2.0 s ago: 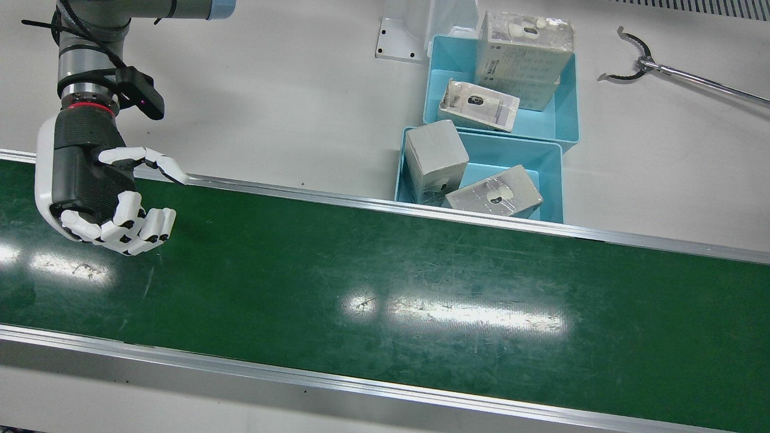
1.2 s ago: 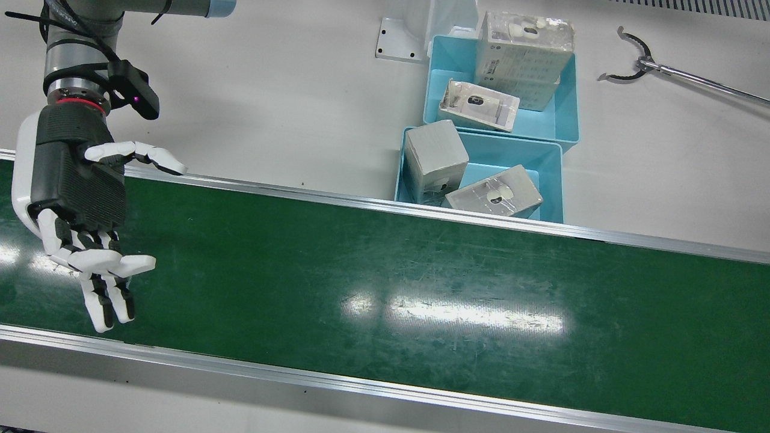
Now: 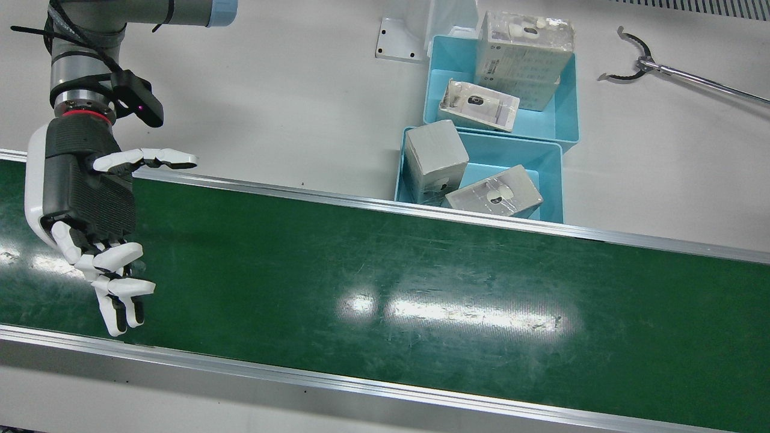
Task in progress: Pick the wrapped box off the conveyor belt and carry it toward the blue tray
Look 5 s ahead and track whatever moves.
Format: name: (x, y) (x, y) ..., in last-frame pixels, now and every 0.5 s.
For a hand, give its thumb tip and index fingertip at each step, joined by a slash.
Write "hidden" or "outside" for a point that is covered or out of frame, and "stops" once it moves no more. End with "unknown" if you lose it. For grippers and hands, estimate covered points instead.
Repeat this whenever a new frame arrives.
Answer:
plastic-wrapped white box: hidden hidden hidden hidden hidden hidden hidden (759, 325) (748, 319) (738, 313) (729, 309)
five-fingered robot hand: (195, 161)/(141, 249) (190, 159)/(129, 250) (186, 158)/(121, 250) (184, 159)/(123, 247) (181, 161)/(124, 244) (169, 177)/(127, 241) (152, 198)/(129, 239) (155, 189)/(133, 237) (182, 144)/(148, 241) (199, 118)/(156, 242) (200, 122)/(156, 241)

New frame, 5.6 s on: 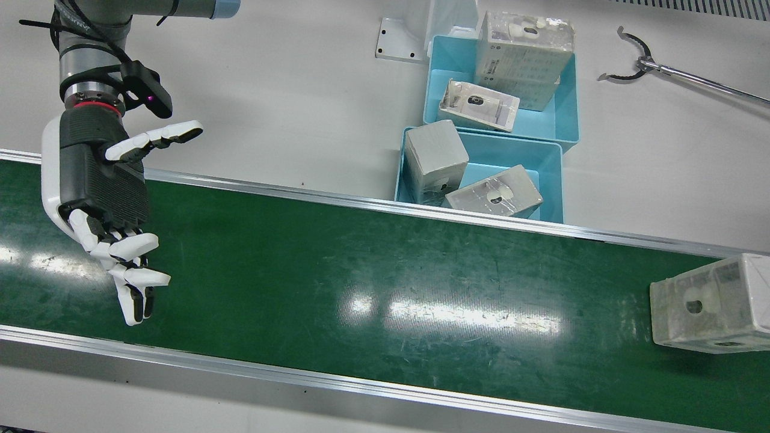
plastic-wrapped white box: (719, 304) (704, 300) (685, 296) (659, 292) (632, 289) (606, 285) (579, 281) (552, 277) (532, 274) (507, 270) (481, 267)
five-fingered robot hand: (201, 126)/(156, 239) (200, 128)/(154, 241) (207, 134)/(162, 246) (226, 147)/(183, 255) (245, 160)/(205, 264) (253, 167)/(215, 267) (254, 170)/(215, 265) stops

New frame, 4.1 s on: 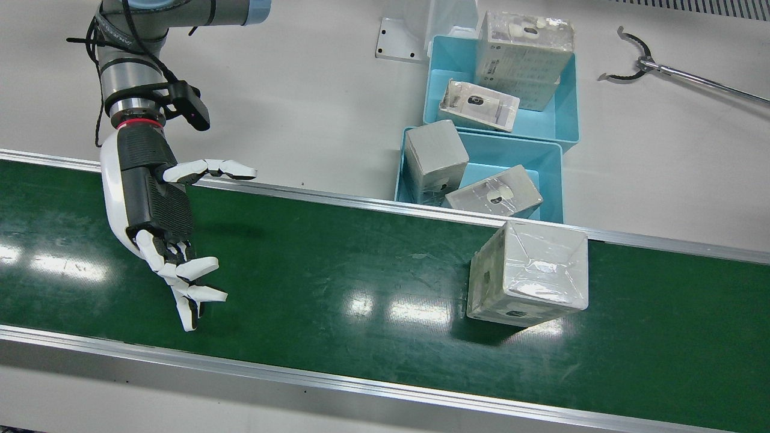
plastic-wrapped white box: (528, 273) (502, 270) (476, 267) (449, 263) (420, 259) (393, 255) (366, 252) (340, 248) (315, 244) (290, 241) (289, 223)
five-fingered robot hand: (256, 174)/(218, 262) (256, 175)/(218, 261) (256, 175)/(219, 259) (263, 173)/(228, 258) (279, 169)/(247, 258) (282, 177)/(249, 262) (285, 186)/(252, 267) (288, 189)/(255, 268) (290, 189)/(258, 269) (292, 190)/(262, 269) (291, 171)/(267, 246)

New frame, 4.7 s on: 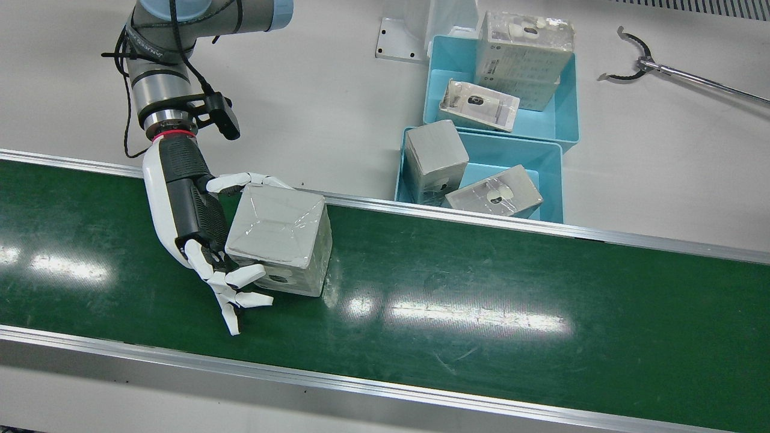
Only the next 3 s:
plastic-wrapped white box: (280, 239) (294, 212) (308, 185) (336, 160) (419, 140) (493, 133) (528, 179)
five-fingered robot hand: (292, 190)/(263, 269) (289, 159)/(270, 230) (286, 127)/(276, 191) (302, 100)/(303, 159) (393, 86)/(418, 152) (469, 71)/(511, 141) (485, 49)/(516, 114)

